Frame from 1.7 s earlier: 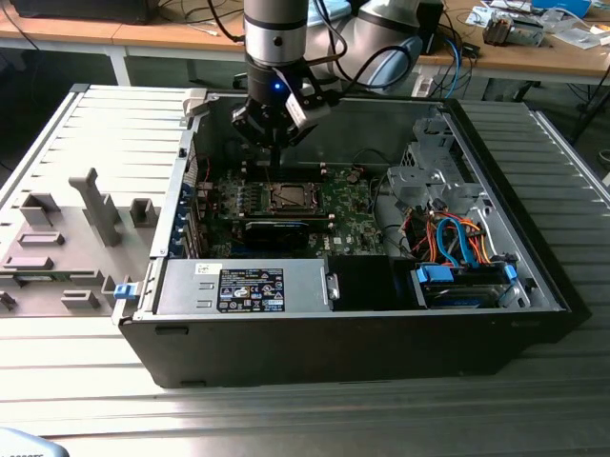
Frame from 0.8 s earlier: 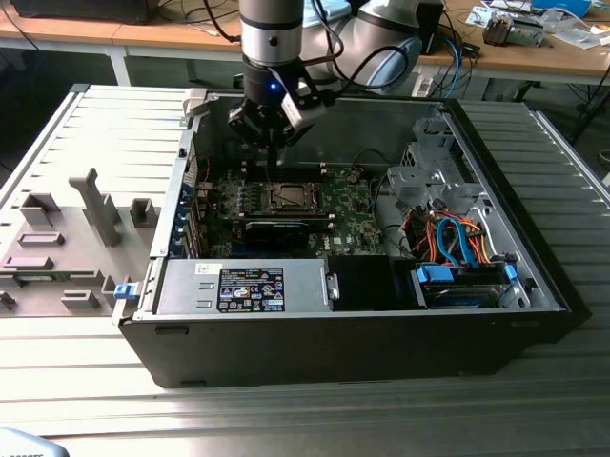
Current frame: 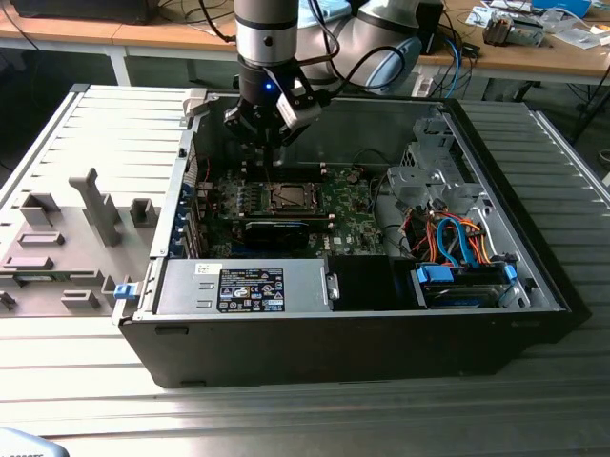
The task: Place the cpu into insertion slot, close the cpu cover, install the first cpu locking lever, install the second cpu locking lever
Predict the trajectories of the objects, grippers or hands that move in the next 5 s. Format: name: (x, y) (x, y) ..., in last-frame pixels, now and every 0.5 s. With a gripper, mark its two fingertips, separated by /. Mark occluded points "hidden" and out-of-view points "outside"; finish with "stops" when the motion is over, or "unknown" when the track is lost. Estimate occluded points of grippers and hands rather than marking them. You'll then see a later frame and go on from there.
gripper: (270, 167)/(269, 167) (268, 167)/(267, 167) (265, 167)/(265, 167) (264, 167)/(264, 167) (262, 167)/(262, 167) (260, 167)/(260, 167) (257, 167)/(257, 167) (256, 166)/(255, 166) (255, 161)/(255, 161) stops

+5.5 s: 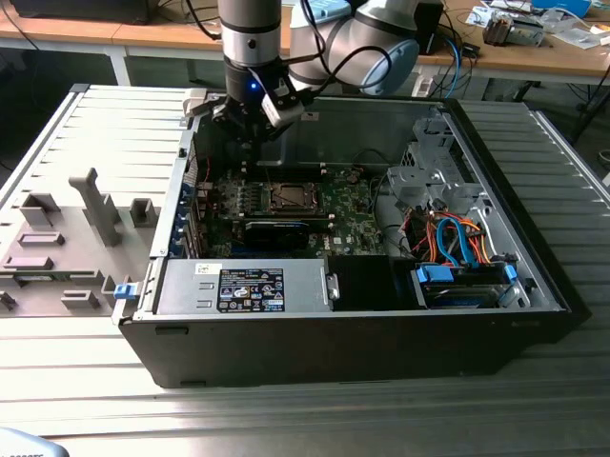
metal CPU locking lever: (267, 171) (272, 172) (277, 172) (282, 173) (287, 173) stops
gripper: (258, 160)/(257, 160) (260, 160)/(260, 160) (264, 160)/(263, 160) (270, 160)/(270, 160) (276, 161)/(276, 161) (279, 162)/(279, 162) (282, 163)/(281, 163) (284, 164)/(283, 164) (286, 165)/(286, 165) (289, 166)/(289, 166) (293, 167)/(292, 167)

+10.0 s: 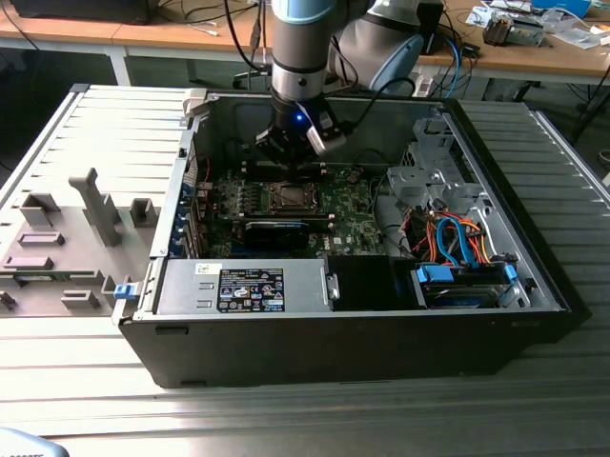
gripper: (292, 179)/(291, 179) (294, 180)/(293, 180) (296, 182)/(296, 182) (298, 183)/(298, 183) (301, 183)/(301, 183) (304, 183)/(304, 183) (305, 182)/(305, 182) (305, 180)/(305, 180) (306, 180)/(305, 180) (306, 183)/(306, 183) (306, 186)/(306, 186)

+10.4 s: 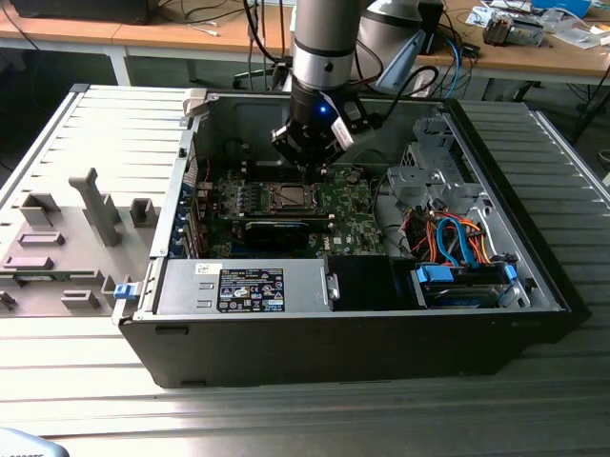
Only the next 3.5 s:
gripper: (309, 183)/(309, 183) (309, 177)/(308, 177) (308, 169)/(308, 169) (308, 172)/(308, 172) (309, 177)/(308, 177) (309, 182)/(309, 182) (310, 184)/(309, 184) (310, 187)/(310, 187)

